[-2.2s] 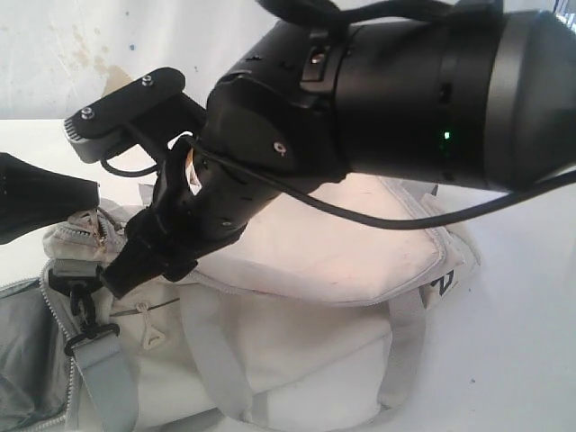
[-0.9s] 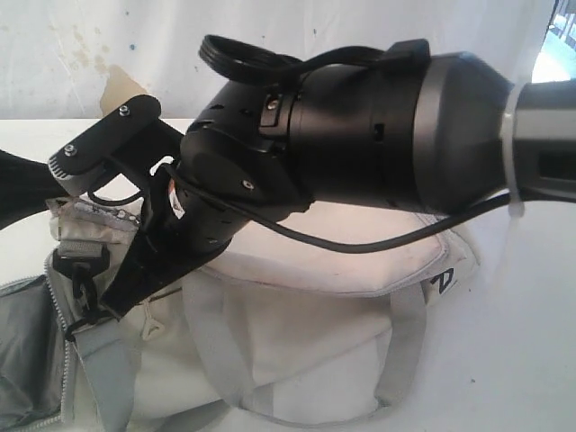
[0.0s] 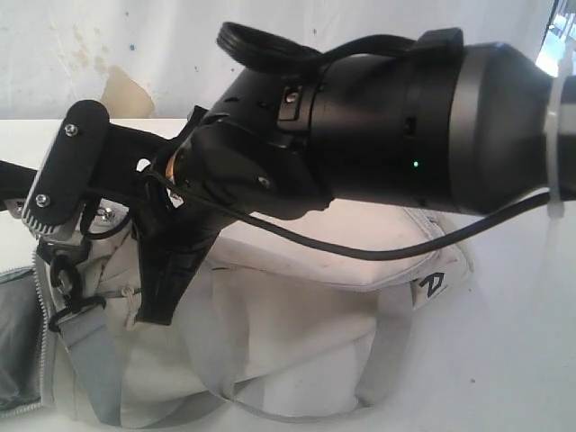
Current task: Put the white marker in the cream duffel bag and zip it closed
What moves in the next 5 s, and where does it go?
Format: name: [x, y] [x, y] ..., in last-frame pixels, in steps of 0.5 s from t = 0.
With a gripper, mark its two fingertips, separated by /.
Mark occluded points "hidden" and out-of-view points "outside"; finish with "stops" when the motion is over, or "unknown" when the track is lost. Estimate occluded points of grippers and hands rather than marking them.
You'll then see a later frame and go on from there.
cream duffel bag: [236, 295] [236, 295] [244, 303] [247, 307] stops
robot's left gripper: [40, 189]/[41, 188] [17, 205]/[19, 204] outside [31, 198]/[32, 197] [61, 267]/[86, 267] [66, 264]/[96, 256] [77, 271]/[104, 263] [96, 284]/[126, 275] [119, 285]/[138, 282] [129, 284]/[134, 284] [105, 286]/[107, 285]
robot's right gripper: [160, 235]/[161, 229] [156, 240]/[157, 234] [207, 276]/[208, 270] [188, 280]/[189, 275] [185, 283]/[186, 278] [181, 287]/[182, 282] [178, 285]/[179, 280] [175, 282]/[176, 277] [173, 281]/[174, 276] [169, 277]/[170, 272] [172, 281]/[174, 276]

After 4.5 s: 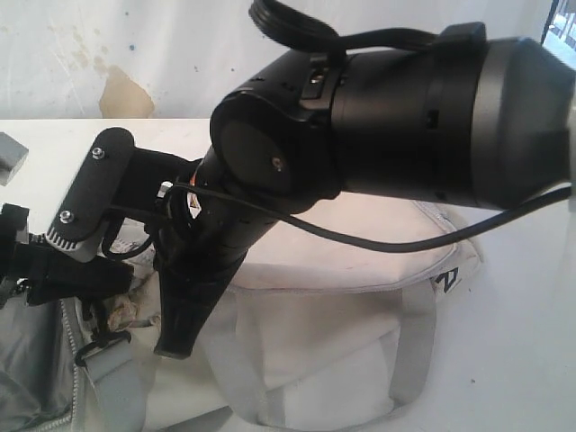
robot's left gripper: [129, 284]/[134, 284] [105, 286]/[107, 285] [67, 256]/[67, 256] [87, 268]/[102, 265] [109, 290]/[134, 296] [110, 301]/[137, 306] [135, 282]/[156, 290] [120, 290]/[147, 301] [154, 289]/[175, 299] [172, 286]/[181, 290] [143, 320]/[144, 320]
robot's right gripper: [169, 277]/[170, 272] [172, 281]/[174, 276] [189, 291]/[190, 286] [191, 290]/[192, 285] [190, 288]/[191, 283] [188, 285]/[189, 280] [192, 285]/[193, 280] [192, 286]/[193, 281] [191, 285]/[193, 280] [194, 287]/[195, 282] [199, 292]/[200, 287]

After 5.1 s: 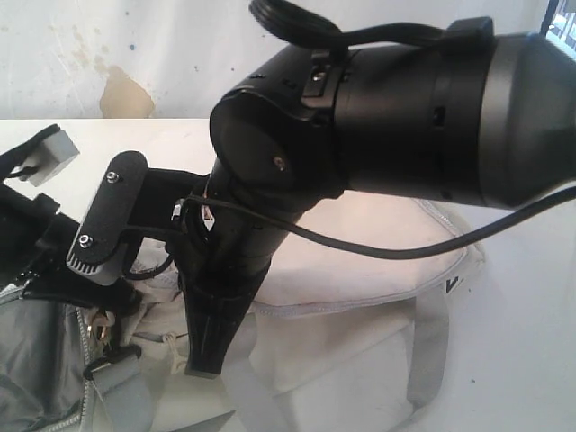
cream duffel bag: [250, 313] [250, 311] [246, 308] [244, 307] [244, 308] [245, 310] [252, 299] [252, 287] [262, 271] [268, 269] [268, 267]
robot's left gripper: [128, 312]/[130, 312] [112, 248]/[113, 247] [93, 222]/[95, 221] [103, 215]/[104, 215] [84, 221]/[86, 220] [69, 183]/[71, 182] [45, 134]/[47, 134] [58, 115]/[60, 115] [45, 71]/[95, 57] [34, 118]/[91, 112] [5, 154]/[34, 155]
robot's right gripper: [202, 295]/[203, 291] [206, 291]/[206, 286] [195, 275]/[196, 270] [201, 274]/[203, 269] [199, 276]/[201, 272] [201, 272]/[203, 267] [230, 293]/[232, 288] [218, 261]/[221, 256] [269, 211]/[272, 208] [294, 234]/[361, 196] [402, 207]/[423, 203]

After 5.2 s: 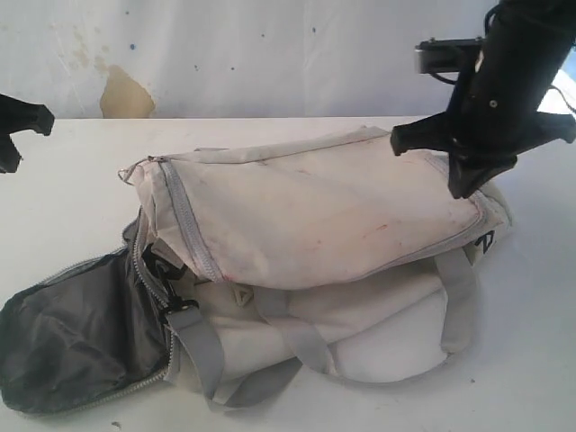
robot's left gripper: [6, 164]/[7, 164] outside outside outside outside outside outside outside outside stops
robot's right gripper: [453, 195]/[454, 194] [536, 184]/[536, 184] [572, 187]/[573, 187] outside outside outside outside outside outside outside outside

